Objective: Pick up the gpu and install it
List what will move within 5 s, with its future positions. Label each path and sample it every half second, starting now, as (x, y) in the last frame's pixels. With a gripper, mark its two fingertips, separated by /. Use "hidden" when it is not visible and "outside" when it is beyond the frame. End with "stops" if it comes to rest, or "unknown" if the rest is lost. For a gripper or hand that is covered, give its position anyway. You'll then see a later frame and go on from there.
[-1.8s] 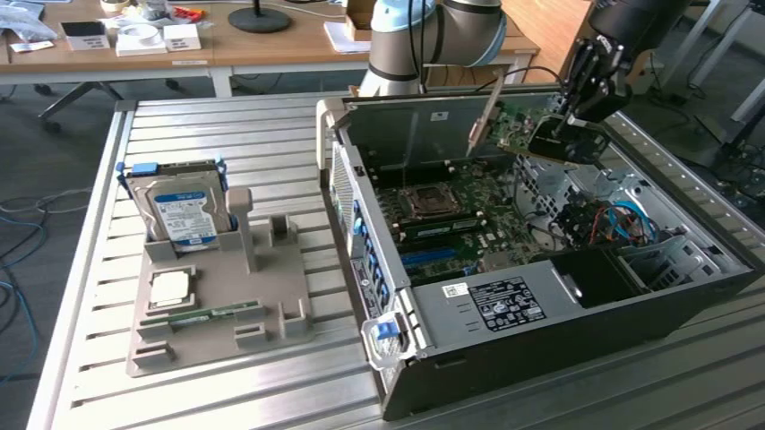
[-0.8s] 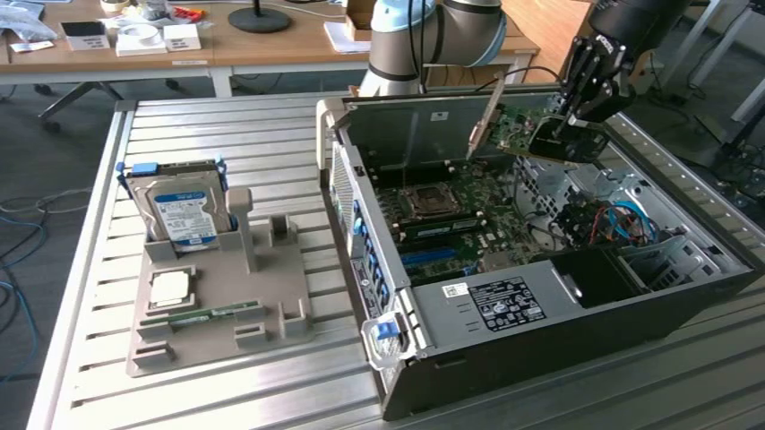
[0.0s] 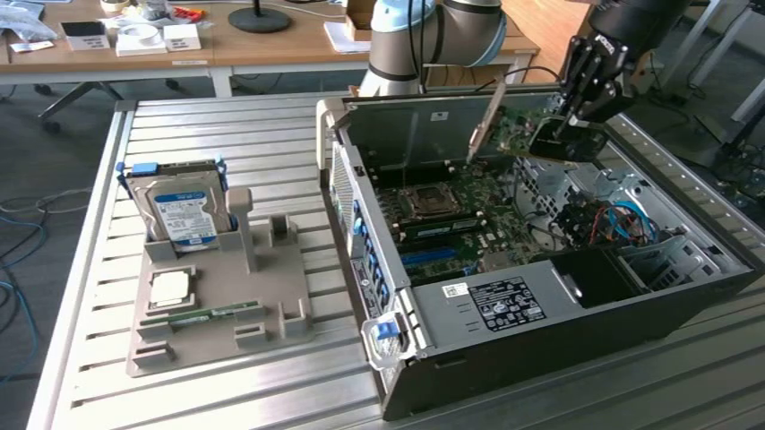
green graphics card with black fan: (543, 133) (542, 133) (542, 134) (542, 135) (541, 136) (541, 138) (541, 139) (541, 140) (539, 143) (533, 147) (529, 149)
gripper: (564, 120)/(568, 128) (564, 120)/(568, 129) (563, 121)/(569, 129) (563, 121)/(569, 130) (562, 121)/(570, 130) (562, 122)/(570, 131) (562, 122)/(571, 131) (561, 123)/(571, 131) (560, 124)/(569, 133) (555, 127)/(564, 136) (550, 131)/(559, 139)

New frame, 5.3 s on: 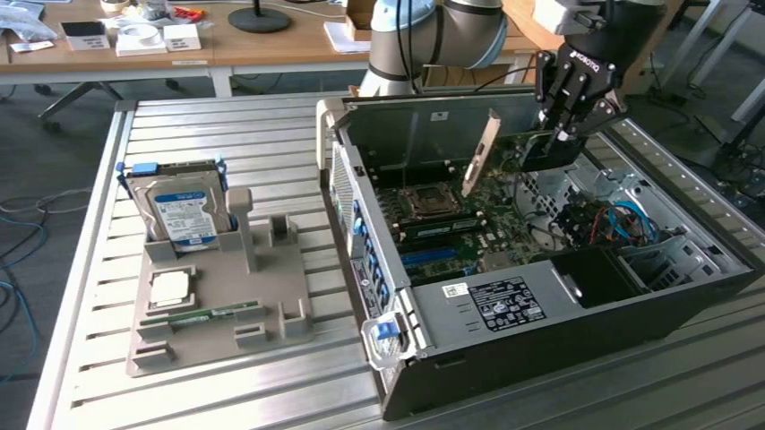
green graphics card with black fan: (527, 150) (526, 153) (524, 156) (522, 158) (521, 161) (519, 162) (518, 164) (517, 165) stops
gripper: (548, 133)/(556, 142) (543, 136)/(551, 145) (543, 136)/(551, 145) (543, 137)/(550, 146) (539, 143)/(547, 152) (537, 147)/(545, 156) (537, 147)/(545, 156) (536, 147)/(543, 156) stops

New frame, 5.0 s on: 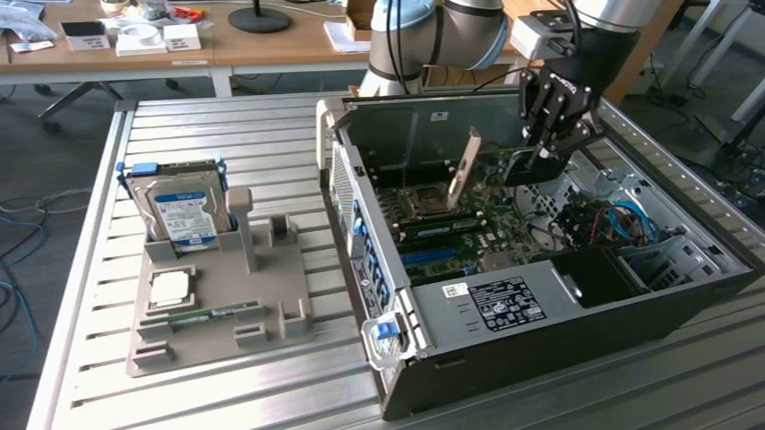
green graphics card with black fan: (512, 167) (507, 173) (503, 177) (502, 178) (501, 178) (500, 179) (498, 181) (495, 183) (491, 187) (487, 190) (483, 191)
gripper: (531, 149)/(538, 158) (527, 155)/(534, 164) (521, 160)/(528, 169) (520, 161)/(526, 170) (519, 161)/(526, 170) (519, 162)/(526, 171) (517, 163)/(524, 172) (515, 165)/(522, 174) (512, 168)/(518, 177) (507, 171)/(513, 180) (504, 174)/(510, 183)

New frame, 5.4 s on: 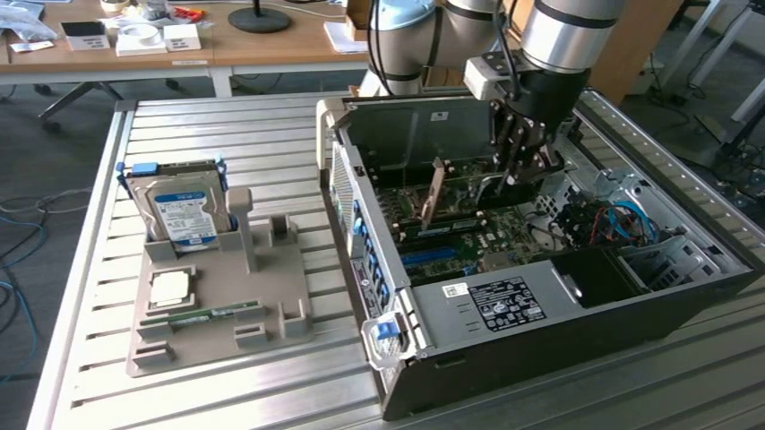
green graphics card with black fan: (480, 192) (478, 193) (476, 195) (476, 195) (476, 195) (476, 196) (475, 197) (474, 198) (471, 199) stops
gripper: (502, 175)/(508, 185) (501, 176)/(507, 186) (499, 178)/(504, 187) (498, 178)/(503, 187) (498, 179)/(504, 188) (498, 180)/(503, 189) (497, 181)/(502, 190) (495, 181)/(501, 191) (494, 182)/(499, 192) (491, 185)/(496, 195) (489, 187)/(494, 197)

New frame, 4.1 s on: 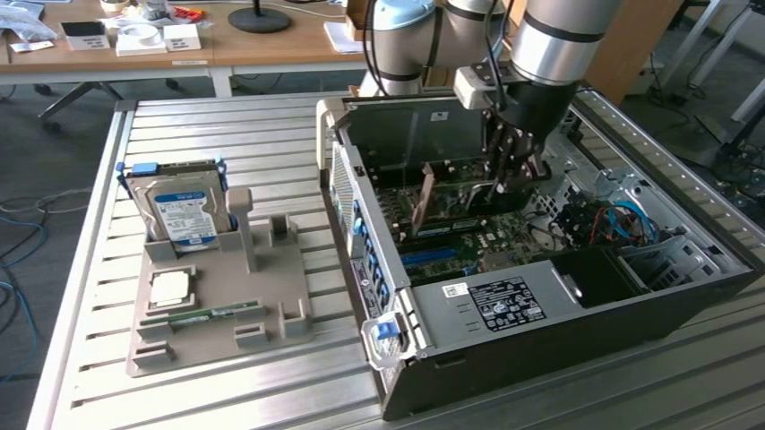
green graphics card with black fan: (471, 199) (469, 202) (467, 204) (465, 207) (463, 209) (462, 210) (461, 210) (460, 211) (458, 213) stops
gripper: (493, 183)/(498, 192) (490, 186)/(495, 196) (488, 188)/(493, 197) (485, 191)/(490, 200) (483, 193)/(488, 202) (483, 193)/(488, 202) (482, 194)/(487, 204) (481, 194)/(486, 204) (478, 196)/(483, 206) stops

